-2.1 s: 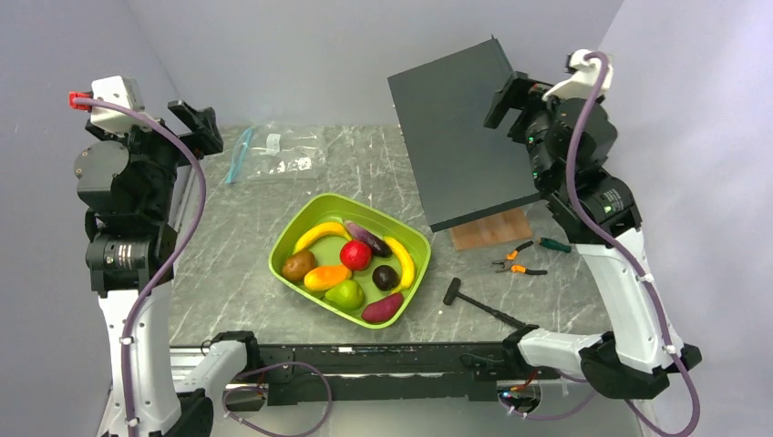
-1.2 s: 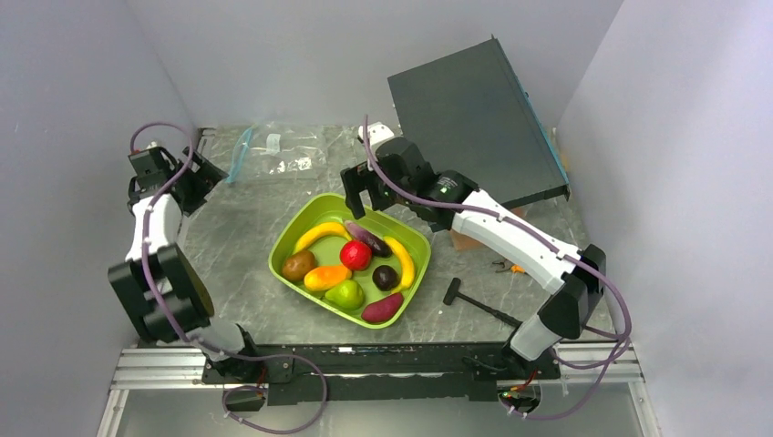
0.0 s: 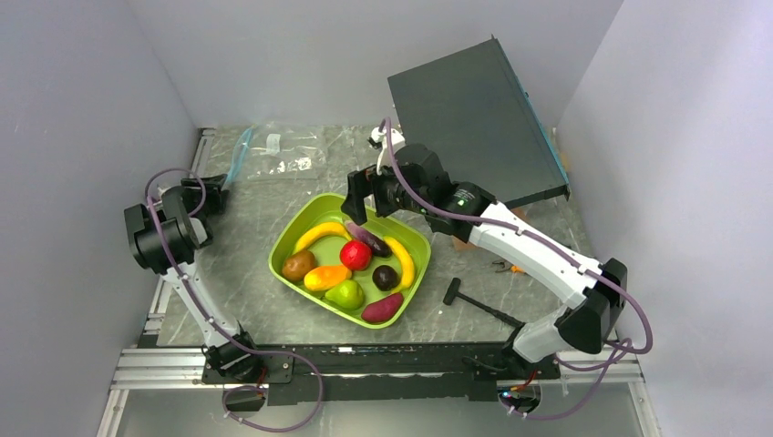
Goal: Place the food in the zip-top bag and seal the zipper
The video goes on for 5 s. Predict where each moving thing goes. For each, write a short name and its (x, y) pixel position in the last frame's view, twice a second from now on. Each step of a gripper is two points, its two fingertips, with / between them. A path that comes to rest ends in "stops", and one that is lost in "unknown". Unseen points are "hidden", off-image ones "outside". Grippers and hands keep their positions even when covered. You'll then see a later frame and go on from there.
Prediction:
clear zip-top bag with blue zipper: (279, 155) (274, 154) (266, 152) (230, 179) (201, 209) (245, 216) (269, 225) (276, 233) (275, 237) stops
robot's left gripper: (227, 189)/(226, 175) (235, 183)/(235, 181) (223, 164)/(223, 164) (197, 175)/(197, 175) (218, 202)/(218, 202) (250, 233)/(250, 233) (270, 239)/(270, 239) stops
robot's right gripper: (343, 207)/(375, 191) (345, 209)/(377, 194) (361, 224)/(392, 208) (342, 235)/(371, 219) (321, 246)/(348, 230) (307, 223)/(337, 219) (281, 190)/(310, 195) (285, 197)/(306, 201) (278, 214)/(293, 216) (274, 219)/(292, 223) (262, 224)/(276, 234)

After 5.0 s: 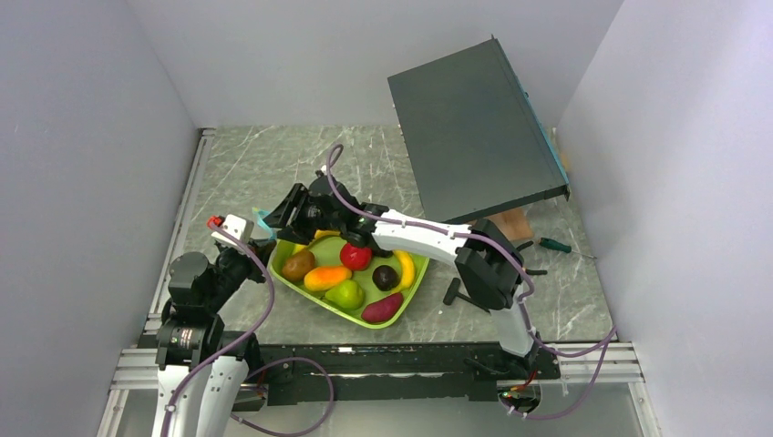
clear zip-top bag with blue zipper: (271, 238) (273, 236) (278, 228) (280, 222) (274, 225) (271, 234) (264, 239) (254, 244) (247, 247) (248, 251) (248, 255)
robot's left gripper: (274, 241)/(274, 241) (273, 240)/(277, 242) (226, 235)/(256, 232) (239, 222)/(265, 208) (235, 229)/(256, 217) (242, 229)/(260, 218) (244, 232)/(252, 228) (245, 238)/(248, 237) (226, 251)/(226, 251) (241, 255)/(241, 255) (244, 254)/(244, 254)
robot's right gripper: (261, 225)/(275, 235) (263, 230)/(263, 230) (274, 230)/(275, 230) (270, 209)/(271, 209) (266, 221)/(266, 221) (261, 234)/(261, 233) (262, 233)/(262, 233) (259, 241)/(259, 241) (268, 240)/(273, 239) (262, 249)/(283, 240) (309, 249)/(336, 230)

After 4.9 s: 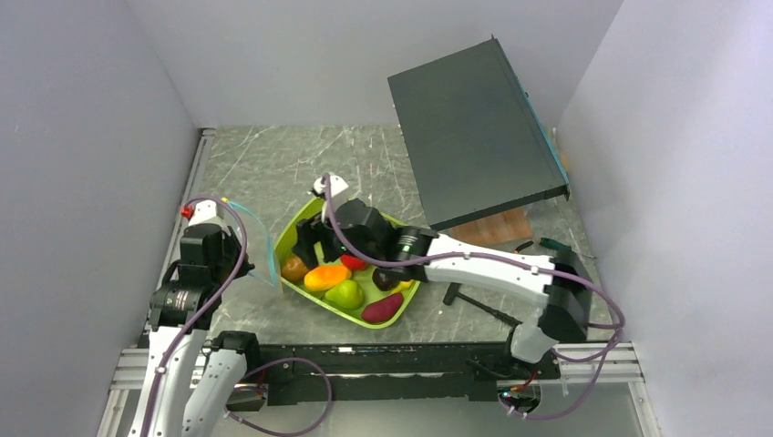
clear zip-top bag with blue zipper: (249, 255) (245, 256) (246, 256) (248, 256) (249, 256) (249, 256) (249, 257) (249, 259) (251, 260) (245, 264) (238, 268)
green pear: (345, 295) (346, 296) (350, 301) (355, 301) hidden (318, 254) (284, 238) (261, 235) (267, 244) (263, 249) (256, 253)
robot's right gripper: (294, 248)/(320, 231) (334, 272)/(367, 255) (337, 295)/(368, 284) (344, 300)/(373, 290) (340, 281)/(366, 270) (315, 255)/(341, 244) (279, 220)/(300, 219) (245, 226)/(261, 235) (255, 233)/(274, 239) (246, 247)/(272, 239) (248, 252)/(276, 241)

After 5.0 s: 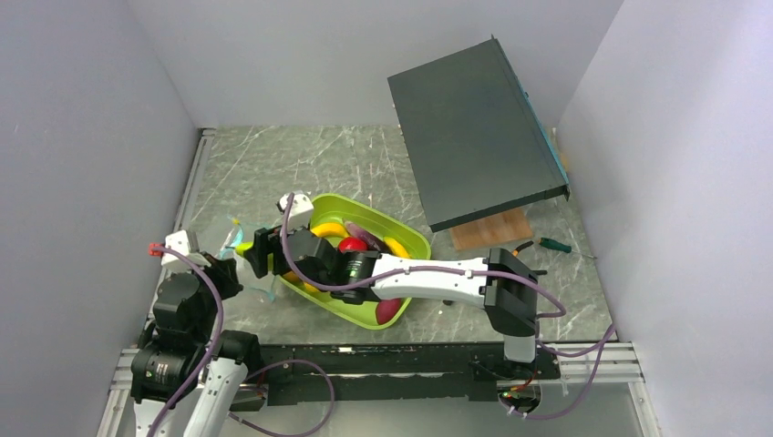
green pear: (256, 254) (264, 261) (270, 267) (267, 258) (263, 259) (259, 259) hidden (236, 293) (246, 291) stops
robot's right gripper: (248, 252)/(276, 241) (256, 262)/(283, 248) (262, 268)/(287, 253) (260, 260)/(284, 242) (255, 260)/(280, 242) (251, 261)/(278, 241) (237, 260)/(272, 236) (270, 247)/(303, 223) (322, 235)/(356, 219) (339, 252)/(367, 239) (334, 258)/(364, 242)

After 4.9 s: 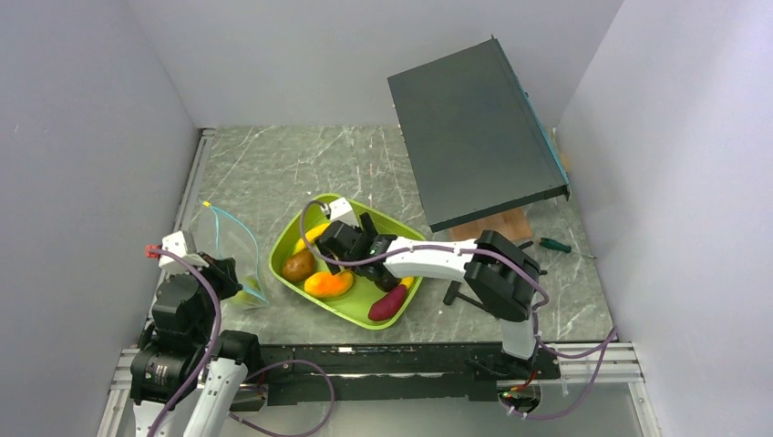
red apple: hidden hidden hidden hidden (319, 235) (263, 241) (245, 246) (248, 262) (248, 282) stops
robot's right gripper: (336, 257)/(366, 241) (333, 256)/(362, 241) (339, 267)/(365, 251) (343, 268)/(366, 254) (310, 237)/(335, 223) (247, 250)/(263, 232) (227, 249)/(248, 234) (237, 254)/(261, 237) (237, 257)/(266, 236) (244, 246)/(273, 223) (301, 236)/(330, 217)

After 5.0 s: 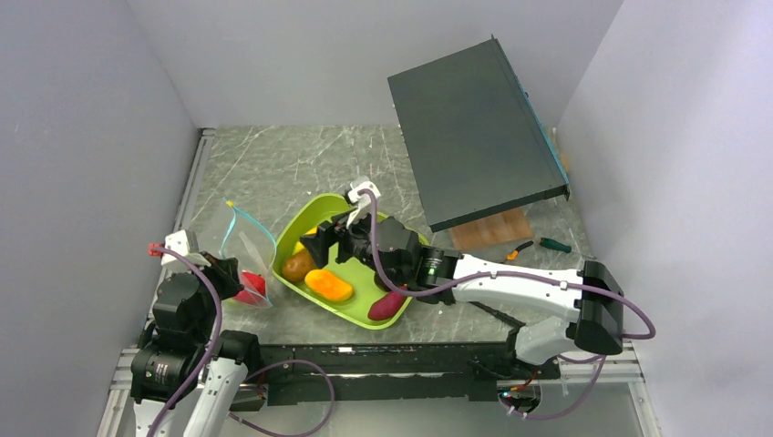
orange mango: (329, 285) (329, 285) (333, 281) (330, 250) (300, 240) (261, 233) (251, 244) (245, 266) stops
robot's right gripper: (302, 236)/(331, 217) (322, 270)/(347, 254) (328, 291)/(346, 278) (327, 255)/(346, 245) (298, 260)/(316, 247) (256, 250)/(275, 235) (244, 256)/(266, 244) (244, 259)/(273, 245) (253, 255)/(281, 238) (292, 240)/(323, 222) (337, 260)/(369, 241)

